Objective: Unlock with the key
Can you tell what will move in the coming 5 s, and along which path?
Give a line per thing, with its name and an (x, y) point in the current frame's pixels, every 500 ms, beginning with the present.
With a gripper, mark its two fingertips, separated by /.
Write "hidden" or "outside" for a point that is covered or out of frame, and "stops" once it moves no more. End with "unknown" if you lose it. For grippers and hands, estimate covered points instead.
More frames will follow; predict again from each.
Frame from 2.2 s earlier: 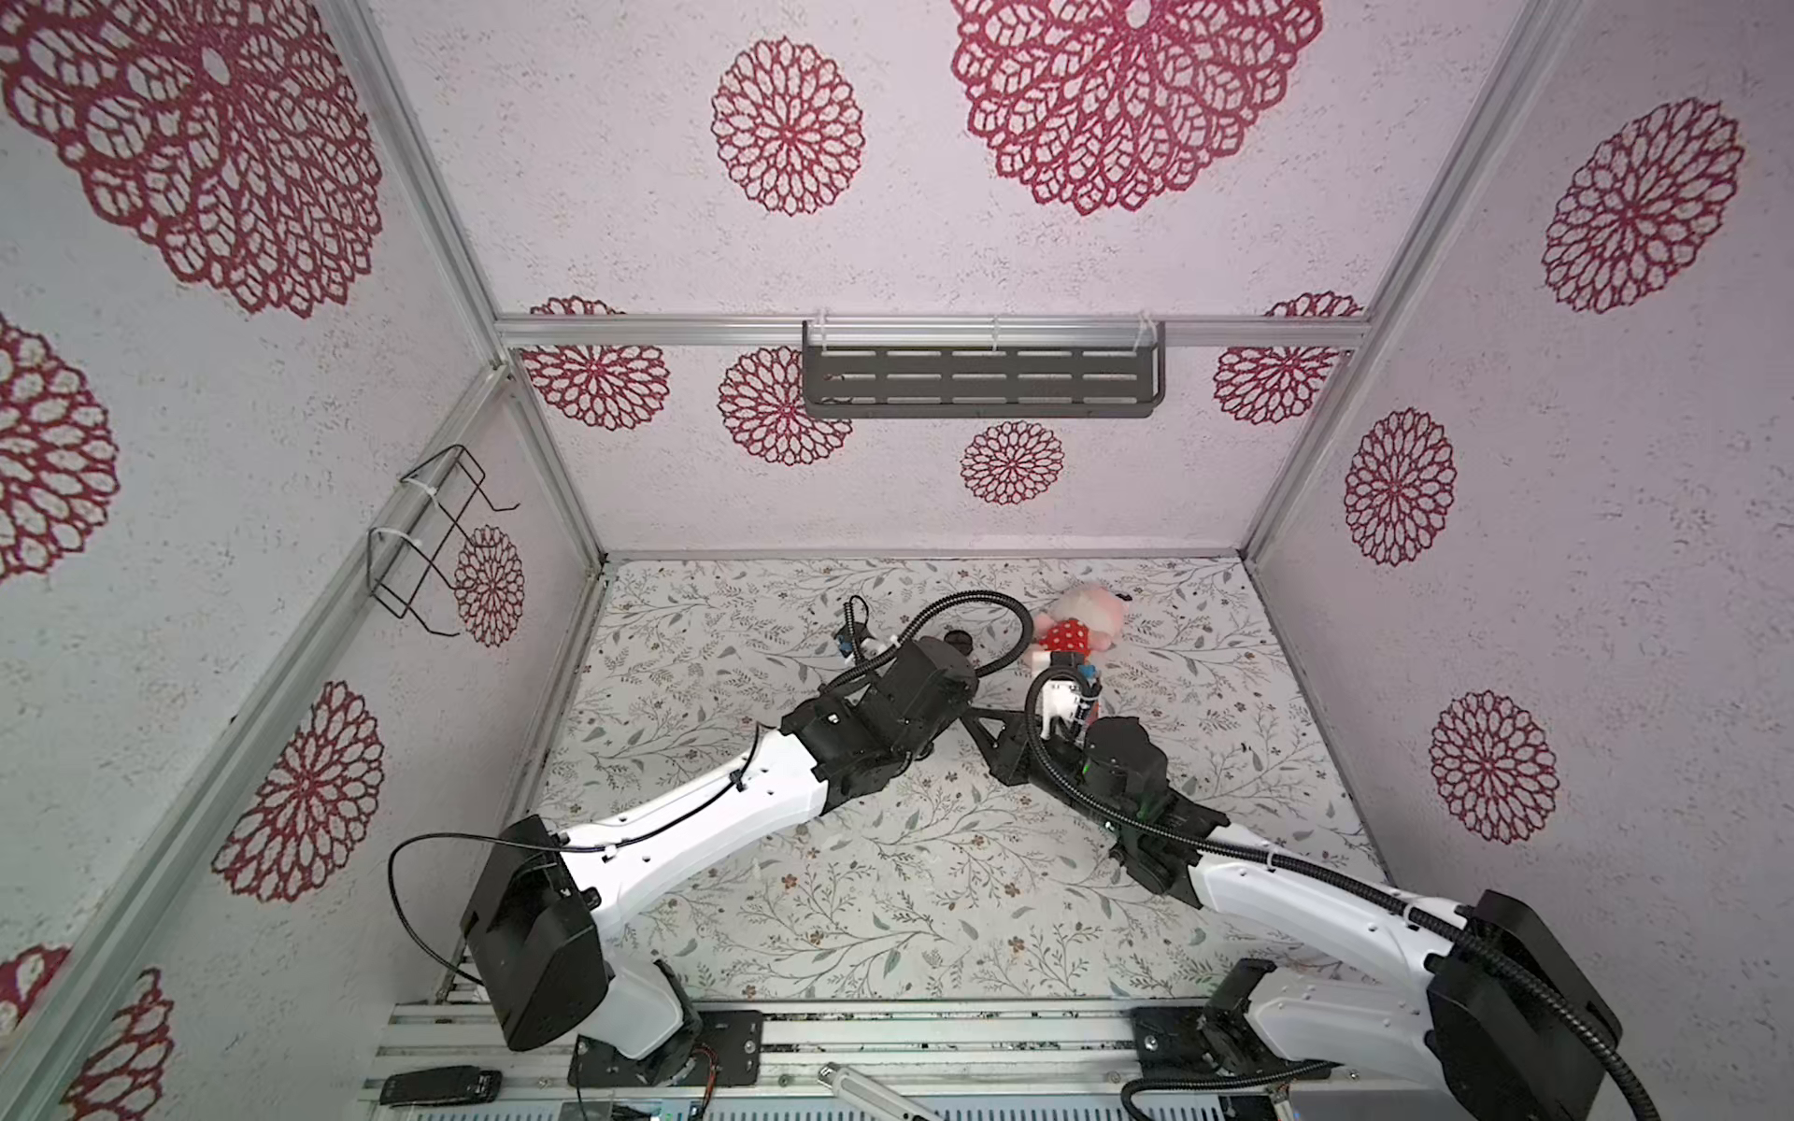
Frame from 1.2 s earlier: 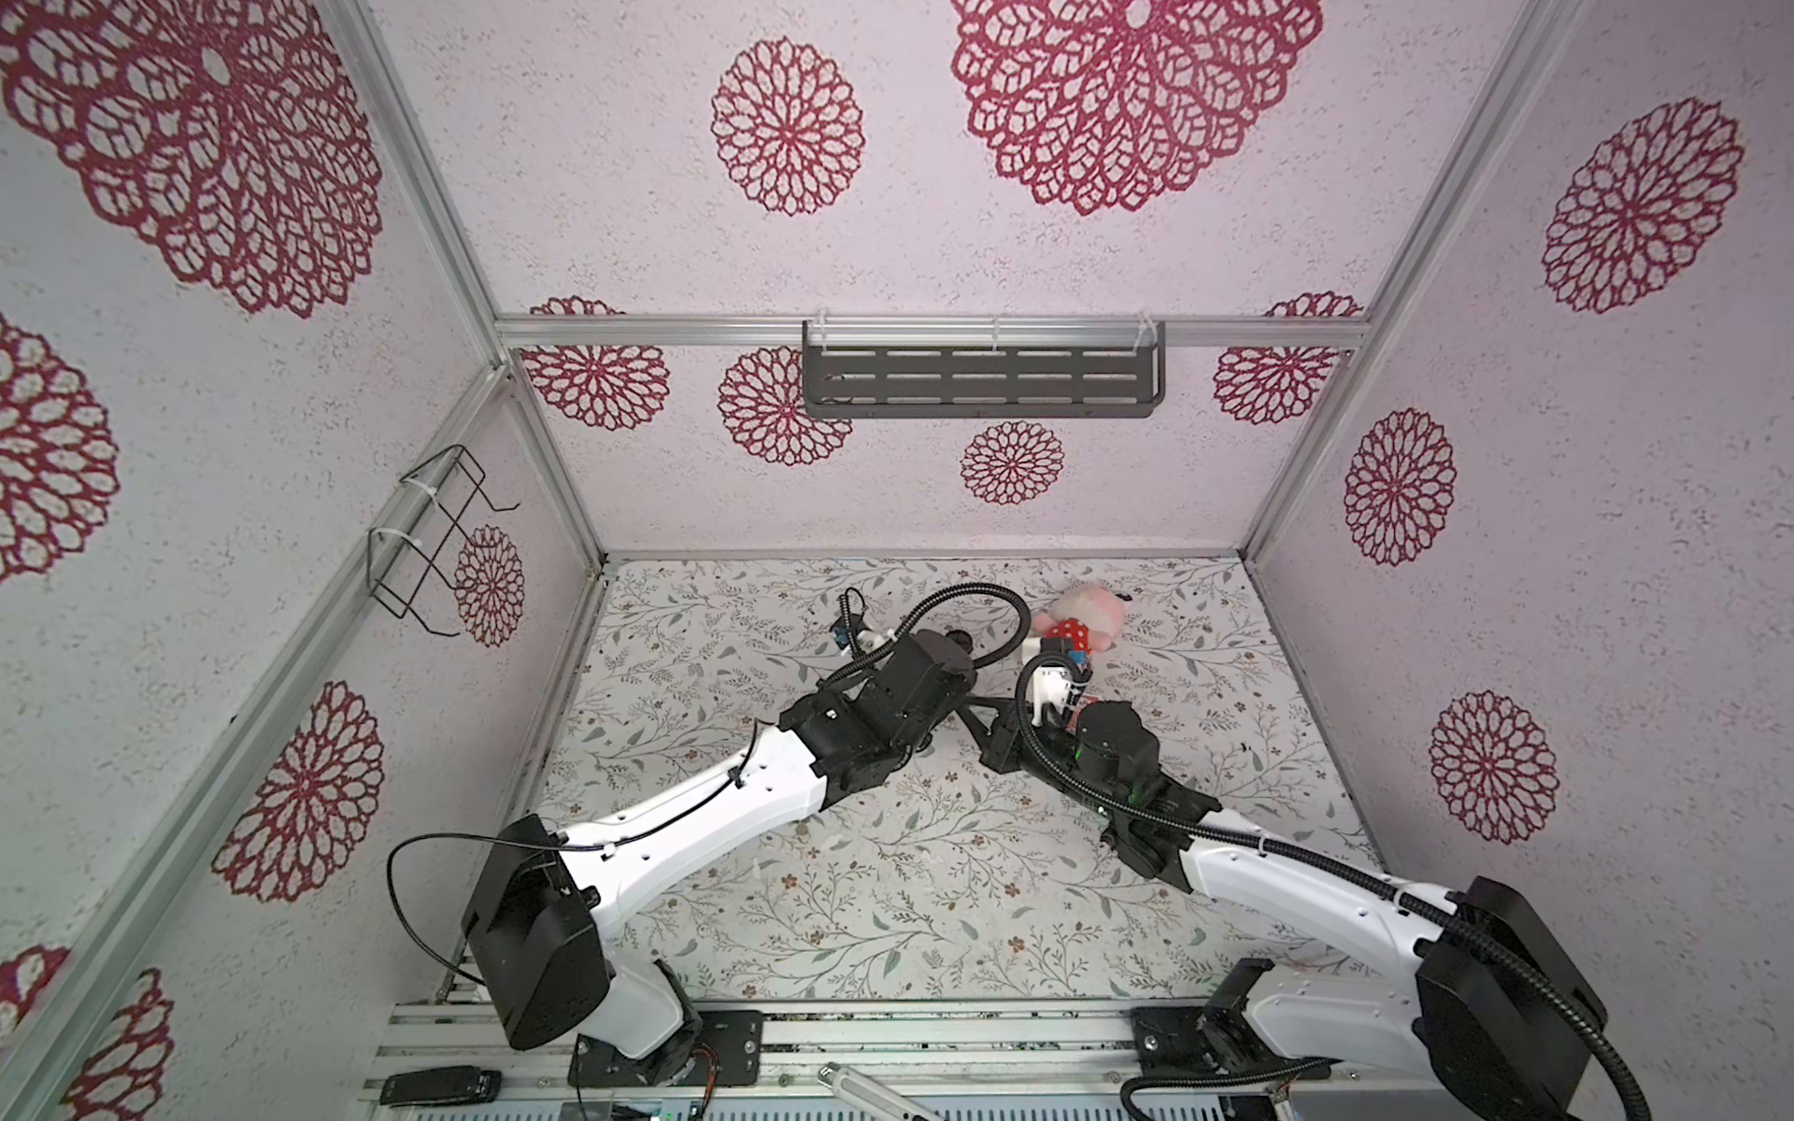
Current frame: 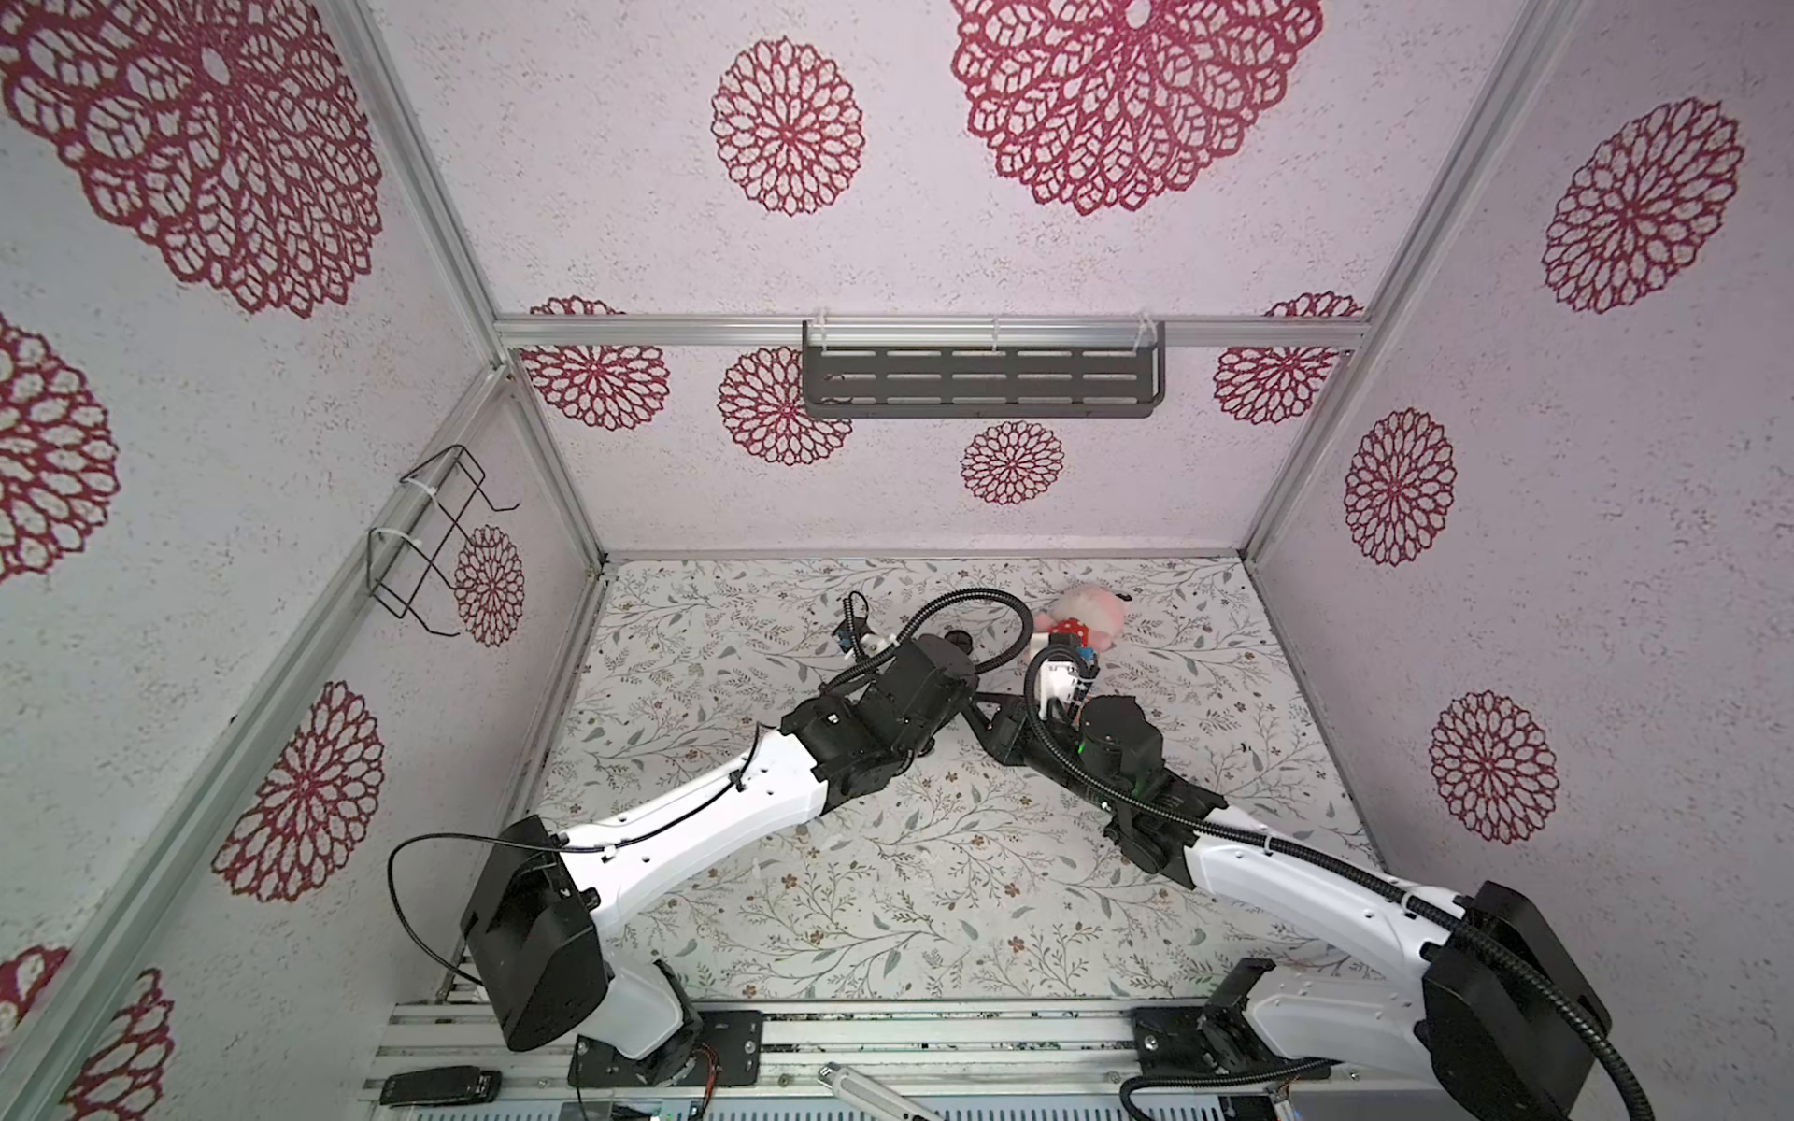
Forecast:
robot's left gripper: (933, 689)/(952, 671) (934, 686)/(952, 669) (937, 677)/(955, 659) (940, 673)/(955, 655) (943, 666)/(958, 647) (922, 664)/(942, 648) (900, 684)/(925, 683) (904, 727)/(928, 738) stops
robot's right gripper: (957, 695)/(966, 697) (954, 697)/(957, 698) (954, 688)/(955, 688) (956, 683)/(956, 684) (960, 677)/(960, 678) (972, 665)/(980, 673) (988, 677)/(1013, 680) (961, 682)/(995, 677) (924, 692)/(962, 679) (925, 694)/(967, 677) (932, 696)/(976, 673)

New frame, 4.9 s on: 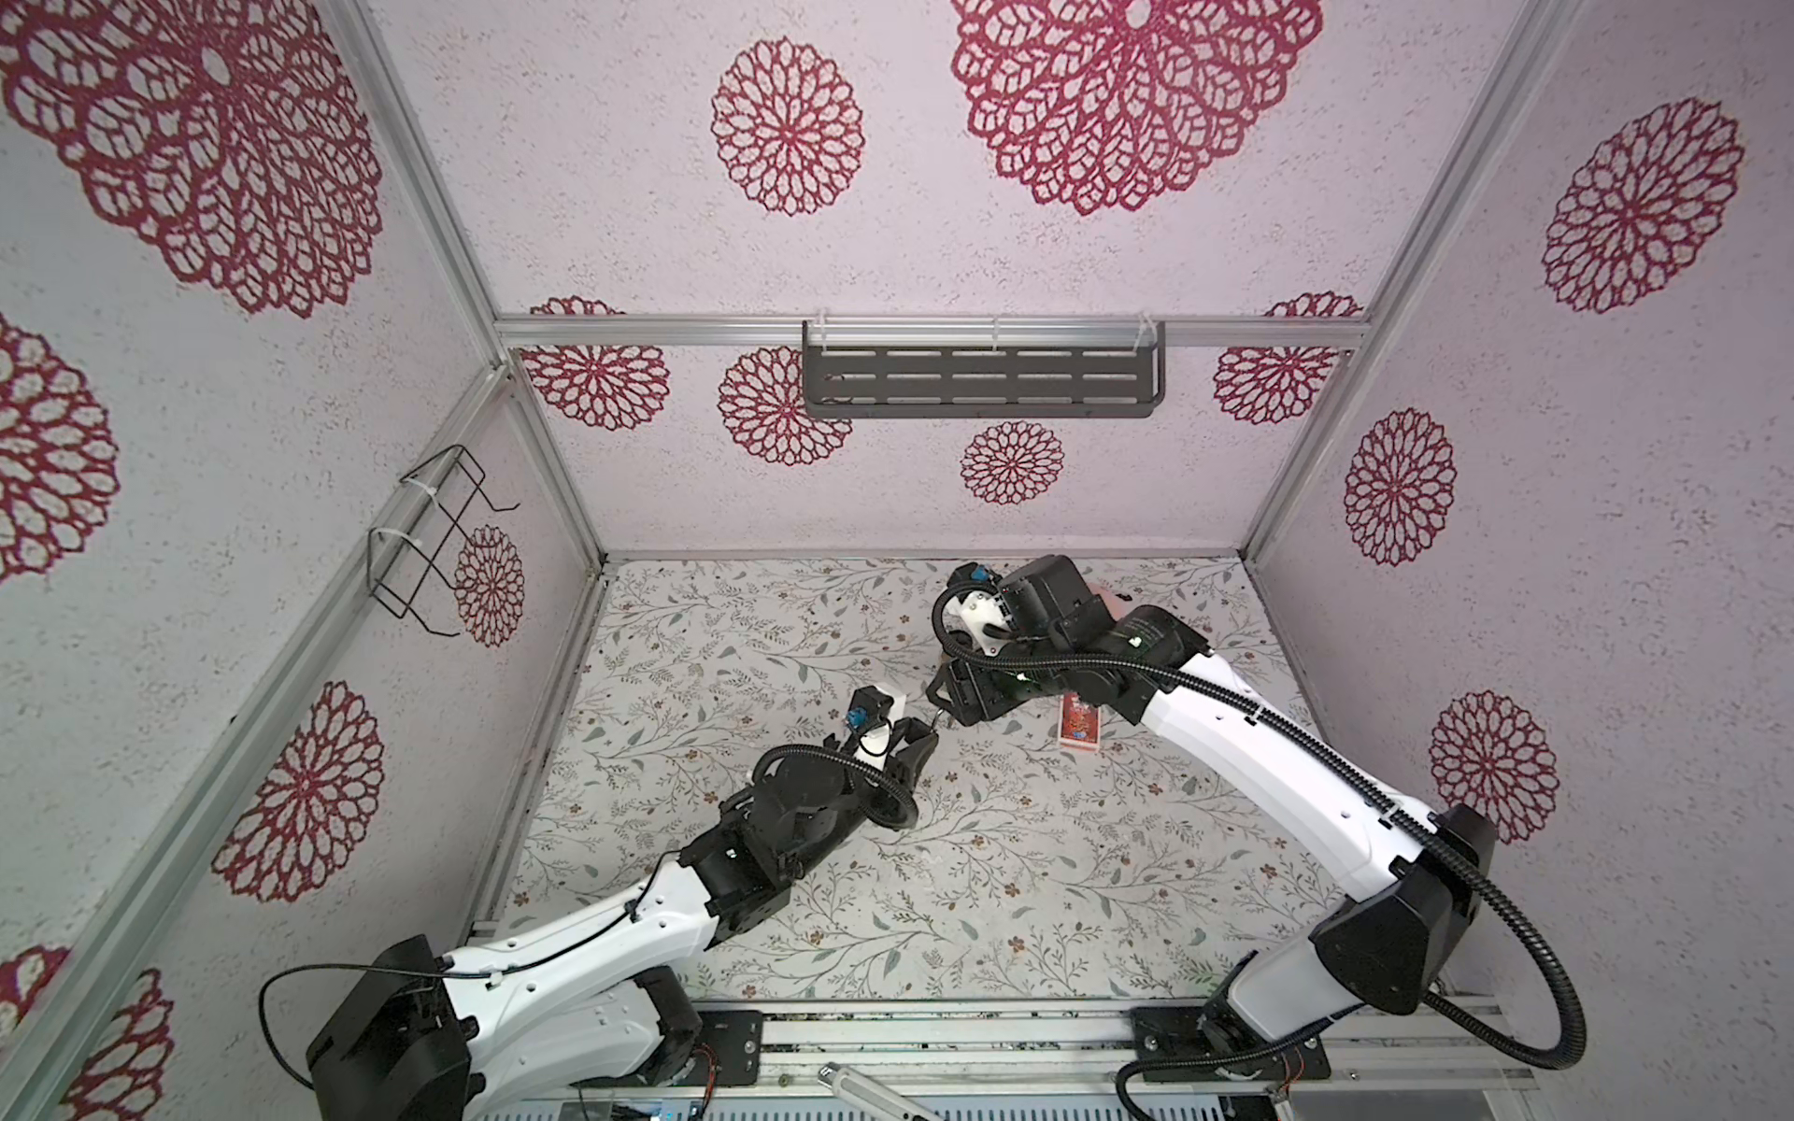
small black padlock: (928, 723) (928, 723) (926, 723) hidden hidden hidden hidden hidden hidden (886, 813) (886, 813)
small silver key: (936, 712) (942, 716) (943, 719) hidden hidden hidden hidden hidden hidden (886, 832) (886, 832)
robot's left gripper: (911, 724)/(934, 738) (912, 726)/(935, 741) (910, 719)/(933, 734) (902, 716)/(927, 723) (890, 791)/(915, 788) (868, 813)/(891, 806) (873, 812)/(896, 805) (877, 813)/(900, 807) (864, 812)/(899, 803) (784, 709)/(853, 677) (562, 765)/(631, 721)
robot's right gripper: (930, 696)/(974, 674) (941, 703)/(986, 679) (954, 724)/(1000, 700) (1011, 720)/(1063, 707) (1030, 748)/(1079, 752) (1038, 753)/(1084, 766) (1047, 740)/(1090, 755) (1052, 740)/(1095, 757) (1059, 734)/(1101, 752) (1121, 678)/(1178, 706) (1201, 729)/(1273, 760)

